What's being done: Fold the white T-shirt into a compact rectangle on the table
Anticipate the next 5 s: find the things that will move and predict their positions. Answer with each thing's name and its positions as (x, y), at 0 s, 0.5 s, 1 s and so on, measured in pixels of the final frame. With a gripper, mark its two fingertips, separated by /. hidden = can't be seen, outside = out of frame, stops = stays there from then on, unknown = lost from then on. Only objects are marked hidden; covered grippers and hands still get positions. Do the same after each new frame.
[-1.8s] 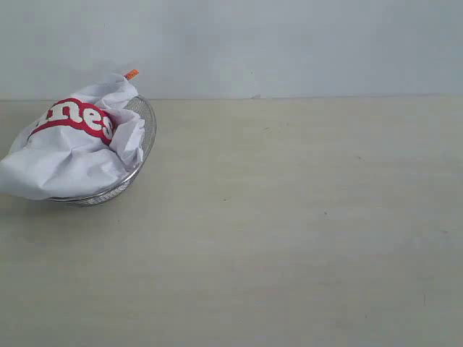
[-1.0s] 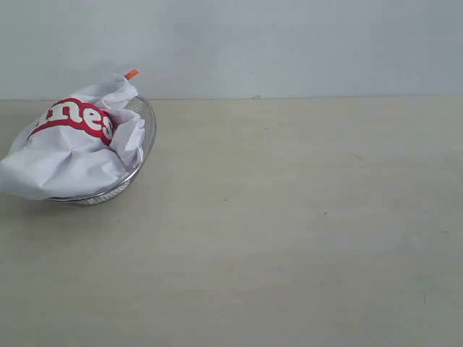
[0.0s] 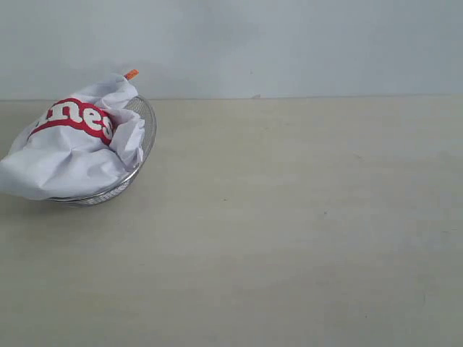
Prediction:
white T-shirt with red lettering: (75, 143) (75, 143) (75, 143) (76, 142) (77, 140) (76, 124) (78, 86) (108, 104) (174, 157) (200, 195) (203, 239)
robot's left gripper: outside outside outside/(22, 118) (37, 137)/(69, 128) (55, 142)/(78, 135) (68, 90)/(70, 90) outside outside outside (207, 42)/(209, 41) (185, 51)/(221, 42)

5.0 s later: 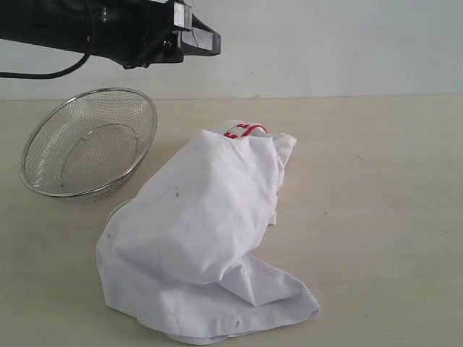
wire mesh basket: (89, 144) (89, 144) (89, 144) (89, 144) (89, 144) (87, 149) (72, 148) (57, 147) (50, 148) (43, 150) (43, 150)
robot's left gripper: (185, 51)/(221, 42) (78, 69)/(109, 72) (22, 117)/(58, 116) (19, 133)/(55, 134) (14, 153)/(49, 151) (31, 151)/(35, 150) (14, 153)/(18, 152) outside/(3, 154) outside outside (8, 42)/(28, 13)

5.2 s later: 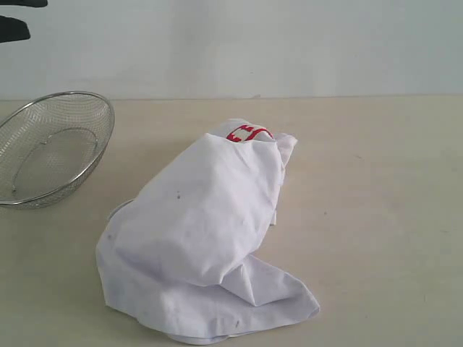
white T-shirt with red lettering: (203, 239) (203, 239) (203, 239) (203, 239) (203, 239) (203, 239) (204, 238) (210, 233) (212, 233) (212, 233) (224, 225)
robot's left gripper: (32, 27)/outside outside outside (69, 13)/outside (157, 91)/(165, 87) (182, 106)/(197, 102) (192, 142)/(208, 140) (187, 138)/(204, 136) (188, 144)/(205, 142) (190, 149)/(207, 147) (190, 149)/(206, 148)
robot's right gripper: outside outside (425, 56)/(425, 56) (340, 86)/(340, 86) (286, 111)/(312, 114) (268, 147)/(294, 155) (271, 161)/(278, 163) (328, 117)/(328, 117) (323, 109)/(344, 115) (288, 157)/(312, 163) (325, 124)/(325, 124)

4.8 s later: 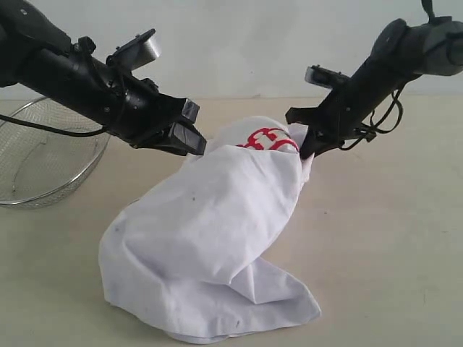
white T-shirt with red lettering: (211, 233) (242, 212) (245, 213) (250, 209) (253, 207) (240, 215) (230, 219) (228, 218) stops
robot's left gripper: (190, 149)/(206, 148) (189, 149)/(206, 147) (189, 150)/(206, 147) (190, 154)/(207, 151) (190, 153)/(207, 151) (191, 155)/(208, 153) (191, 156)/(208, 154) stops
robot's right gripper: (302, 156)/(302, 157) (344, 80)/(344, 80) (313, 89)/(347, 95) (315, 148)/(335, 154) (338, 163)/(353, 171) (277, 168)/(288, 172) (213, 145)/(238, 155) (268, 130)/(287, 147) (338, 145)/(364, 156) (323, 168)/(346, 182) (330, 157)/(330, 157)

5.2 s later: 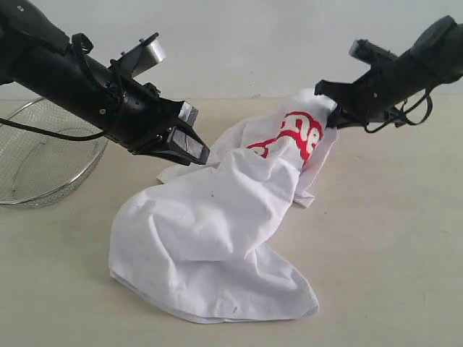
white T-shirt with red lettering: (224, 216) (232, 210) stops
robot's right gripper: (328, 123)/(329, 123) (316, 64)/(323, 67) (322, 95)/(343, 105) (328, 143)/(348, 157) (323, 183)/(335, 192) (302, 182)/(315, 187) (307, 182)/(321, 185) (296, 183)/(308, 185) (311, 188)/(311, 188) (330, 181)/(330, 181) (308, 183)/(330, 185)

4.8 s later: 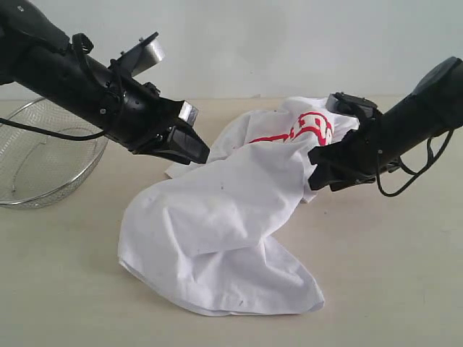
robot's right gripper: (309, 186)/(328, 188) (308, 181)/(330, 184) (297, 186)/(318, 187) (303, 184)/(315, 185) (303, 183)/(315, 184) (303, 183)/(315, 184) (300, 188)/(312, 189) (313, 190)/(313, 190) (330, 180)/(331, 180) (315, 188)/(315, 188) (310, 198)/(310, 198)

